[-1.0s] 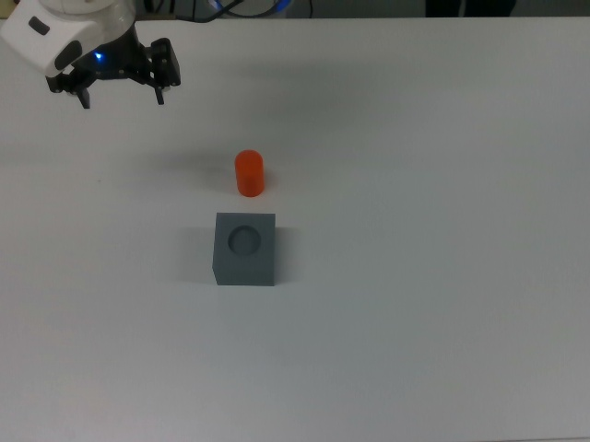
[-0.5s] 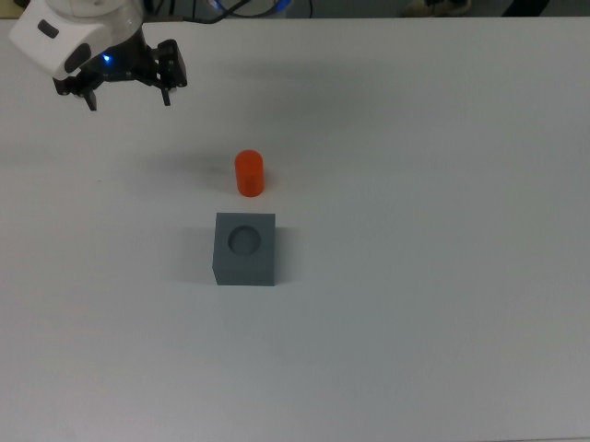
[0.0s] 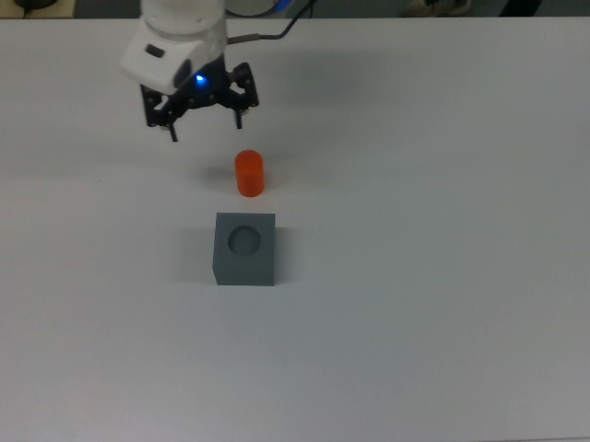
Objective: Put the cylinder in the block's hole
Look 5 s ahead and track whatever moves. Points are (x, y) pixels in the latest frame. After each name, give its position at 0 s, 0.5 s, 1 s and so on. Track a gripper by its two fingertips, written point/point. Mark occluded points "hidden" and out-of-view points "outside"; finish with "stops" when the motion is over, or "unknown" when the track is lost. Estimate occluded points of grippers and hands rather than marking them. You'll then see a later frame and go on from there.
orange cylinder: (250, 173) (250, 173) (250, 173) (252, 182) (230, 205) (233, 247) (246, 244) (247, 236) (246, 228) stops
gray block with round hole: (244, 250) (244, 250) (244, 250) (244, 250) (242, 262) (242, 262) (243, 261) (247, 258) (250, 250) stops
gripper: (177, 137)/(236, 125) (224, 154)/(276, 138) (228, 175)/(271, 160) (239, 182)/(267, 173) (213, 201)/(246, 193) (216, 243)/(249, 236) (231, 241)/(264, 233) (230, 232)/(262, 224) (224, 225)/(264, 215) (165, 158)/(230, 147) (120, 112)/(187, 110)

